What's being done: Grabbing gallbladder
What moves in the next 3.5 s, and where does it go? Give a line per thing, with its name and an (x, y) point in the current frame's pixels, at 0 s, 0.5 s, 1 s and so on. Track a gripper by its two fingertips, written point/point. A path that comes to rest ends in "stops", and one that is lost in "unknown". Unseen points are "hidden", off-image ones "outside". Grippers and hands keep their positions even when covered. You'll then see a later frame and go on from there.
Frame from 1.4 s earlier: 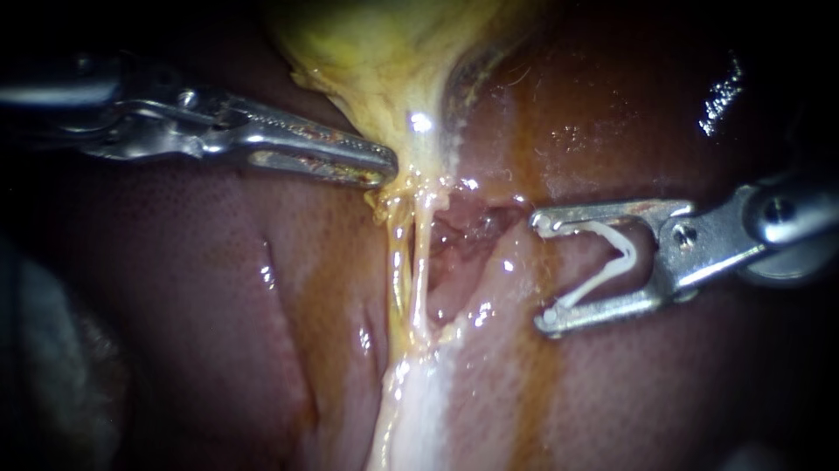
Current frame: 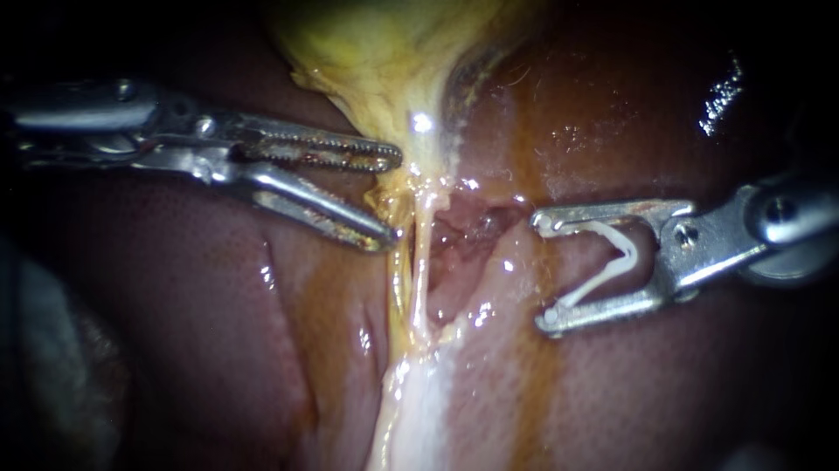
yellow-green gallbladder: (404, 63) (406, 63) (409, 63) (412, 65) (405, 67) (399, 62) (393, 54) (389, 50)
left gripper: (400, 157)/(395, 242) (408, 164)/(400, 250) (419, 170)/(412, 238) (425, 191)/(419, 208) (400, 201)/(395, 216) (374, 187)/(367, 203) (347, 152)/(341, 170) (332, 139)/(325, 157)

